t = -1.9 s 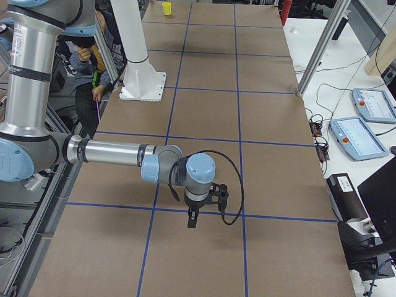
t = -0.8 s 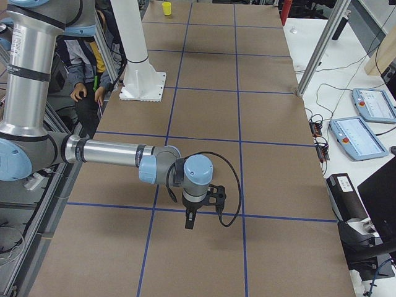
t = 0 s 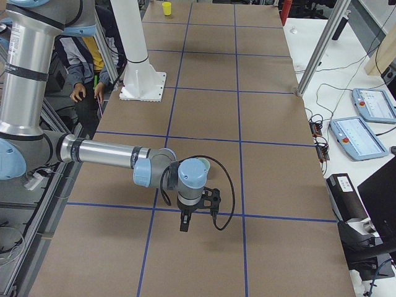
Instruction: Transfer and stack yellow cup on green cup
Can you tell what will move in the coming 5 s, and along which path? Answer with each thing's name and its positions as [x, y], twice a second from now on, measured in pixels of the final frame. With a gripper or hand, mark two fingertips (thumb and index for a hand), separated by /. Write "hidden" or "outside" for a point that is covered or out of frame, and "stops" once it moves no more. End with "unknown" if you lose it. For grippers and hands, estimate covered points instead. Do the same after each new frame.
robot's left gripper: outside outside outside outside outside outside outside outside [171, 1]/outside [169, 9]/[176, 7] [165, 14]/[172, 12]
robot's right gripper: [188, 204]/[185, 226] [189, 203]/[186, 225] [184, 205]/[181, 227] [181, 206]/[177, 228] [176, 208]/[172, 230] [172, 209]/[169, 231] stops

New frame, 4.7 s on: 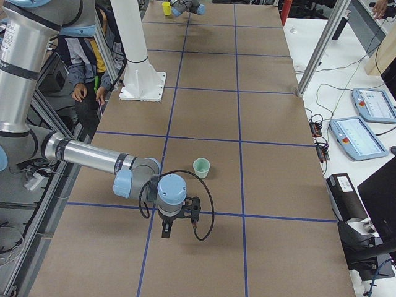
robot's left gripper: [167, 12]/[174, 9] [164, 16]/[170, 13] [164, 17]/[170, 14] [163, 18]/[168, 15] [162, 18]/[166, 15] [161, 18]/[166, 15] [161, 18]/[165, 15] [160, 17]/[164, 15] [158, 11]/[161, 10] outside outside

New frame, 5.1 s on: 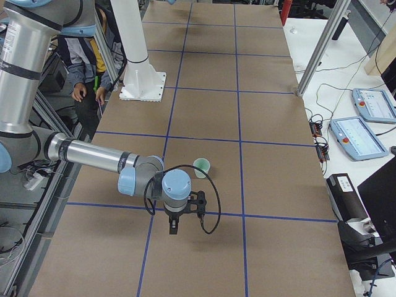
yellow cup: hidden hidden hidden hidden hidden hidden hidden hidden [247, 10] [229, 28] [213, 43]
robot's left gripper: outside outside outside outside outside outside outside outside [253, 4]/[249, 8] [231, 35]/[222, 38] [212, 52]/[202, 53]
robot's right gripper: [175, 206]/[174, 228] [177, 205]/[176, 227] [179, 203]/[180, 226] [180, 203]/[181, 225] [182, 202]/[183, 224] [185, 200]/[188, 222] [190, 196]/[194, 218] [199, 189]/[205, 210] [215, 169]/[224, 188] [228, 137]/[236, 156] [238, 85]/[244, 103]

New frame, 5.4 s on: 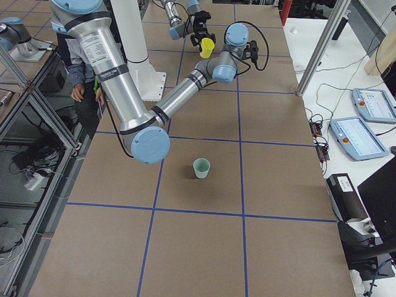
yellow cup: [207, 48] [205, 49] [204, 51] [203, 53] [203, 53] [203, 53] [203, 53] [203, 53] [203, 52] [202, 53] [206, 58]
hand on the right: [97, 99]/[102, 104] [97, 99]/[102, 104] [97, 99]/[102, 104] [97, 99]/[102, 104] [97, 99]/[102, 104] [97, 99]/[102, 104] [98, 96]/[103, 101] [98, 87]/[101, 93] [94, 67]/[93, 72] [91, 53]/[89, 56] [90, 46]/[88, 49]
robot's right gripper: [228, 57]/[230, 74] [220, 44]/[220, 59] [213, 45]/[214, 60] [208, 48]/[211, 62] [203, 51]/[206, 64] [201, 54]/[204, 66] [201, 56]/[203, 65] [200, 55]/[203, 64] [201, 55]/[202, 59] [202, 56]/[202, 57] [207, 64]/[207, 64]

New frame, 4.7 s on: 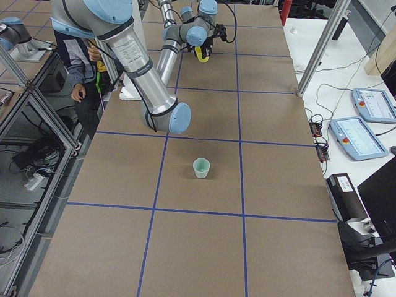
yellow cup: [202, 53] [210, 62] [221, 66] [229, 70] [231, 80] [232, 90] [231, 100] [225, 111] [217, 125] [208, 143] [204, 155]
hand on the right: [90, 49]/[88, 51] [90, 45]/[88, 48] [90, 45]/[88, 48] [91, 46]/[88, 49] outside outside outside outside outside [98, 95]/[103, 101] [98, 95]/[103, 101]
robot's left gripper: [208, 55]/[195, 59] [209, 56]/[195, 60] [214, 56]/[201, 62] [219, 57]/[208, 64] [227, 57]/[219, 65] [237, 48]/[230, 56] [238, 29]/[232, 36] [231, 11]/[229, 17] [224, 6]/[221, 12] [220, 4]/[218, 10] [220, 4]/[218, 10]
robot's right gripper: [204, 59]/[204, 60] [211, 67]/[211, 68] [224, 72]/[224, 73] [230, 76]/[230, 77] [235, 83]/[235, 83] [235, 95]/[235, 95] [232, 106]/[233, 107] [228, 115]/[228, 116] [221, 129]/[222, 130] [210, 148]/[210, 148] [206, 163]/[206, 163]

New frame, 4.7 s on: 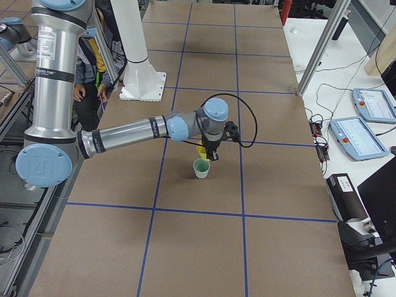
yellow cup: [205, 152] [203, 158] [201, 165] stops
hand on the left: [85, 95]/[82, 99] [85, 95]/[82, 99] [85, 95]/[82, 98] [85, 94]/[82, 98] [85, 94]/[82, 98] [85, 94]/[82, 98] [85, 94]/[82, 98] [86, 92]/[84, 96] [89, 88]/[87, 93] [92, 84]/[91, 89] [96, 80]/[94, 86]
robot's right gripper: [208, 156]/[208, 157] [204, 165]/[204, 166] [203, 164]/[204, 167] [206, 156]/[211, 172] [219, 172]/[223, 191] [216, 184]/[218, 205] [219, 183]/[221, 203] [218, 184]/[219, 204] stops

